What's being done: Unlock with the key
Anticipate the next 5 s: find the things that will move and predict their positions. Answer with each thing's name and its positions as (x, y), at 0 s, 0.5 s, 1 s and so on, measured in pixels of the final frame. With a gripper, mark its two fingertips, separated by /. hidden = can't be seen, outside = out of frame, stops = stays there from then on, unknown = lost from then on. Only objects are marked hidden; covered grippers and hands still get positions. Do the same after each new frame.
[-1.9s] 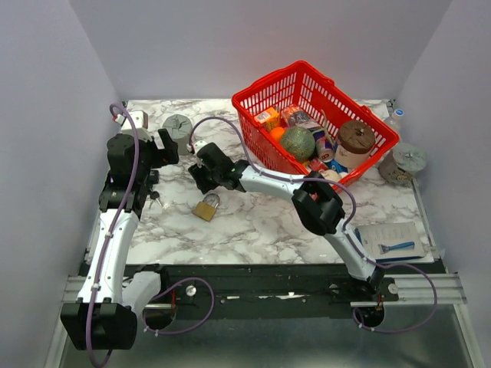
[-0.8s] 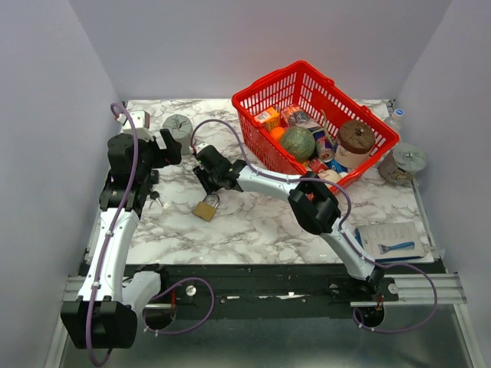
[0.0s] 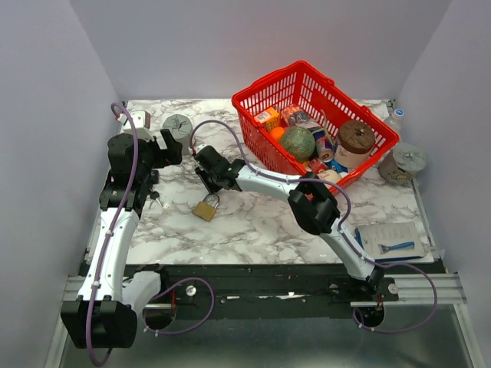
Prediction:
robot's left gripper: (154, 145)/(180, 143) (154, 145)/(180, 143) (154, 145)/(180, 143) (156, 145)/(181, 143) (156, 145)/(181, 143) (156, 145)/(181, 143) (156, 145)/(181, 143) (156, 145)/(182, 143) (165, 145)/(190, 144) (171, 148)/(195, 148) (171, 148)/(195, 148)
robot's right gripper: (207, 190)/(212, 186) (209, 190)/(213, 188) (223, 198)/(226, 196) (214, 195)/(227, 187) (203, 192)/(215, 185) (207, 191)/(215, 186) (211, 189)/(214, 188) (225, 197)/(225, 197) (250, 222)/(250, 222) (248, 227)/(255, 222) (252, 224)/(261, 219)

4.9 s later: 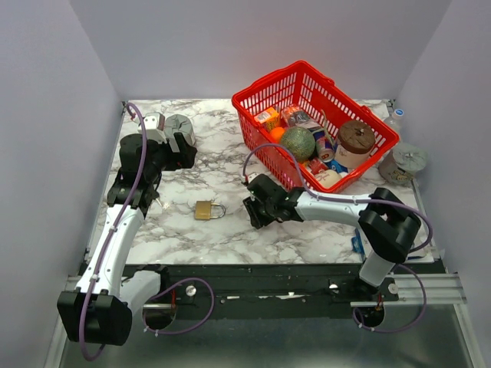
robot's left gripper: (171, 148)/(195, 148) (171, 148)/(196, 148) (177, 163)/(200, 160) (224, 201)/(234, 192) (240, 205)/(242, 188) (252, 201)/(250, 184) (249, 195)/(247, 181) (247, 194)/(246, 184) (246, 193)/(245, 184) (244, 190)/(244, 186) (245, 190)/(245, 190)
robot's right gripper: (252, 224)/(260, 219) (254, 223)/(254, 223) (251, 211)/(251, 211) (255, 198)/(255, 198) (253, 192)/(253, 192) (250, 191)/(250, 191) (251, 195)/(251, 195) (251, 195)/(251, 195) (250, 196)/(250, 196) stops

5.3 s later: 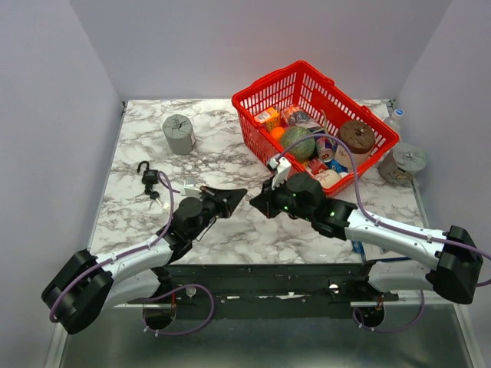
small silver key: (249, 197) (250, 201) (252, 204) (252, 209) (251, 209) (251, 206) (251, 206) (252, 205) stops
robot's left gripper: (245, 189)/(245, 189) (241, 188)/(241, 188) (254, 194)/(254, 194) (256, 197)/(256, 197) (255, 196)/(255, 196) (253, 195)/(253, 195) (254, 195)/(254, 195) (254, 195)/(254, 195) (255, 195)/(255, 195) (255, 195)/(255, 195) (237, 183)/(247, 189)
robot's right gripper: (251, 201)/(251, 201) (251, 208)/(264, 198) (254, 210)/(258, 203) (252, 210)/(253, 207) (251, 211)/(253, 208) stops

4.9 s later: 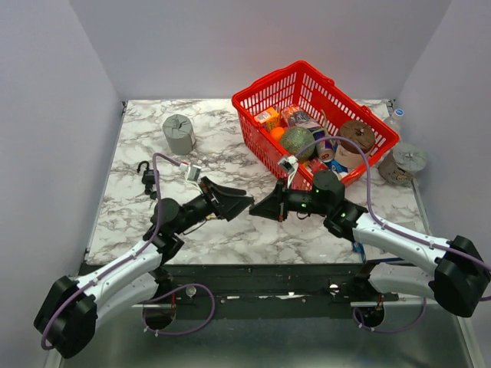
small silver key: (252, 203) (262, 203) (266, 206) (266, 206) (266, 207) (264, 208) (261, 211) (256, 214) (251, 218) (247, 221) (248, 222)
robot's left gripper: (245, 190)/(253, 196) (198, 182)/(218, 177) (185, 216)/(206, 207) (191, 212)/(210, 205) (200, 214)/(216, 207) (212, 218)/(228, 211) (216, 208)/(232, 203) (237, 199)/(248, 209) (246, 212)/(250, 224) (247, 216)/(249, 222) (247, 217)/(249, 220)
robot's right gripper: (250, 211)/(250, 211) (259, 211)/(259, 211) (263, 214)/(263, 214) (263, 214)/(263, 214) (263, 214)/(263, 214) (262, 215)/(262, 215) (262, 217)/(262, 217) (254, 224)/(254, 224) (249, 228)/(249, 228) stops

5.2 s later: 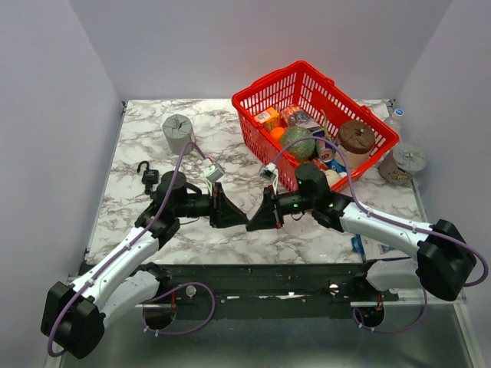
robot's left gripper: (247, 216)/(249, 220) (248, 218)/(248, 218) (247, 216)/(247, 216) (247, 216)/(247, 216) (247, 216)/(247, 216) (246, 217)/(246, 217) (242, 210)/(247, 217) (203, 221)/(222, 215) (200, 218)/(219, 210) (203, 202)/(223, 196) (205, 207)/(227, 207)

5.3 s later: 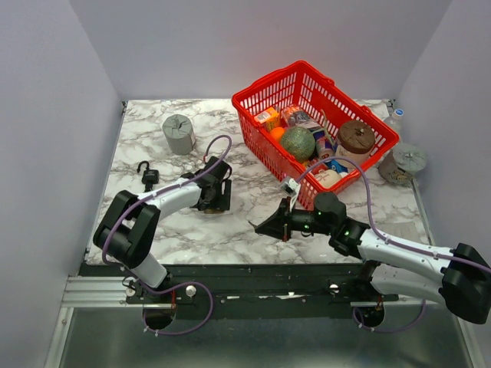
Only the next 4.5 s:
brass padlock: (214, 203) (214, 204) (214, 200) (215, 199) (216, 199) (215, 198) (215, 197) (215, 194) (214, 192) (212, 188)
small silver key: (252, 225) (240, 233) (223, 227) (217, 221) (219, 218) (220, 217) (219, 214) (219, 211) (217, 206) (216, 202)
robot's left gripper: (202, 206)/(224, 208) (206, 207)/(223, 207) (209, 203)/(224, 198) (212, 207)/(224, 199) (212, 207)/(225, 199) (212, 207)/(224, 199) (212, 206)/(225, 198) (212, 203)/(225, 195) (211, 200)/(223, 192) (209, 197)/(221, 188)
robot's right gripper: (256, 229)/(256, 229) (251, 236)/(251, 236) (227, 231)/(227, 231) (219, 225)/(219, 225) (223, 220)/(223, 220) (224, 219)/(224, 219) (224, 216)/(224, 216) (223, 212)/(223, 212) (221, 209)/(221, 209) (219, 204)/(219, 204)

